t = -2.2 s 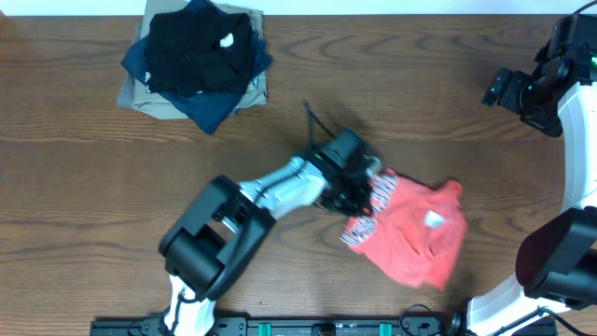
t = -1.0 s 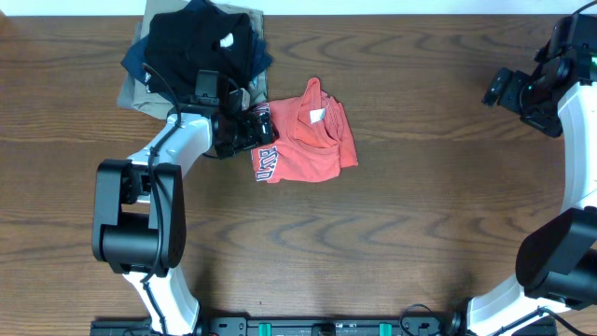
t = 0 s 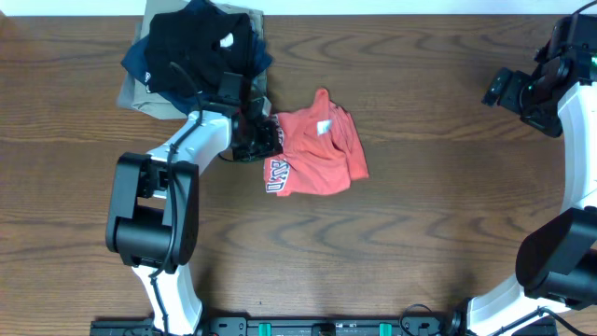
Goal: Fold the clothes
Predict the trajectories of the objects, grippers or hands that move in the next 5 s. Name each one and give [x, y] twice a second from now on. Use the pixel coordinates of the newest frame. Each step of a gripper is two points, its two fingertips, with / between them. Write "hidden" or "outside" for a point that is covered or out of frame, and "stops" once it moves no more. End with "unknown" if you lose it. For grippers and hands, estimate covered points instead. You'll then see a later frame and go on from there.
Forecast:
red folded t-shirt: [314, 150] [301, 133] [267, 82] [246, 51] [225, 31] [210, 22] [202, 21] [199, 22] [191, 30] [186, 37] [184, 40]
robot's left gripper: [280, 151]/[283, 150] [271, 112]/[274, 113] [250, 56]/[253, 57] [232, 22]/[235, 23] outside outside outside [161, 1]/[165, 0] [154, 23]/[157, 22] [150, 46]/[169, 39] [146, 49]/[169, 42]

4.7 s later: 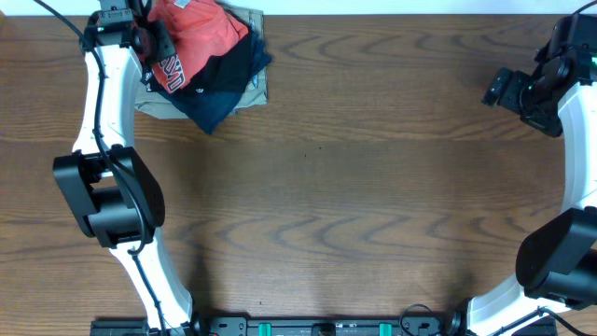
red folded t-shirt: [186, 39] [184, 41] [181, 40] [178, 40] stops
robot's left gripper: [150, 49]/[169, 43] [139, 41]/[163, 33] [178, 52]/[191, 48] [205, 73]/[213, 71] [205, 67]/[213, 66] [228, 68]/[234, 67] [234, 76]/[236, 76] [217, 71]/[238, 69] [214, 65]/[236, 61] [220, 54]/[234, 51] [235, 57]/[248, 55]

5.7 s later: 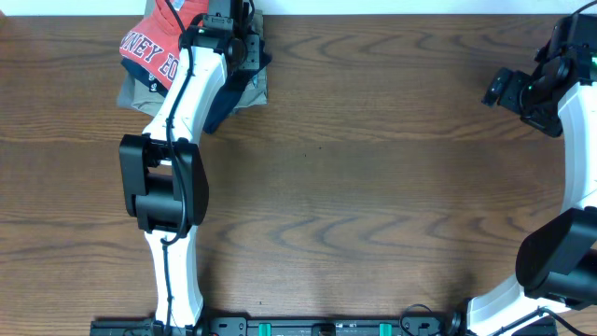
robot's left gripper: [237, 50]/[255, 51] [227, 49]/[246, 49] [237, 61]/[251, 61] [254, 68]/[273, 72] [230, 13]/[243, 16] [201, 42]/[206, 42] [182, 39]/[192, 38] [146, 57]/[195, 50] [146, 122]/[199, 115] [159, 213]/[211, 209] [163, 253]/[213, 243]

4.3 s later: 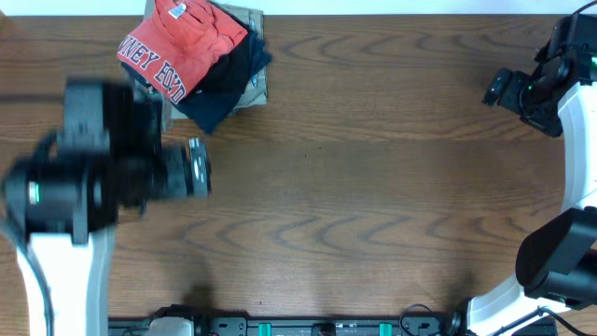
robot's left gripper: [152, 169]/[207, 166] [162, 253]/[213, 244] [165, 234]/[214, 223] [180, 204]/[225, 204] [179, 195]/[225, 204] [162, 185]/[212, 190] [159, 186]/[208, 189] stops

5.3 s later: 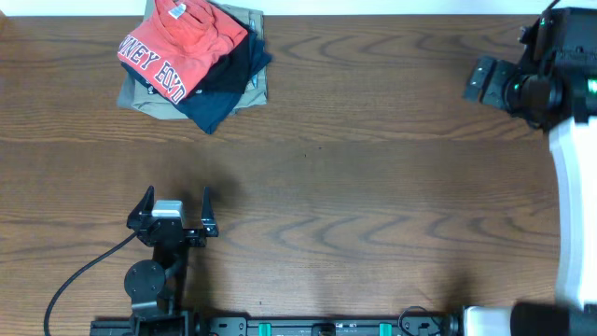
robot's right gripper: [465, 80]/[517, 97] [395, 124]/[451, 120] [397, 157]/[445, 149] [415, 187]/[459, 185] [428, 187]/[473, 187] stops

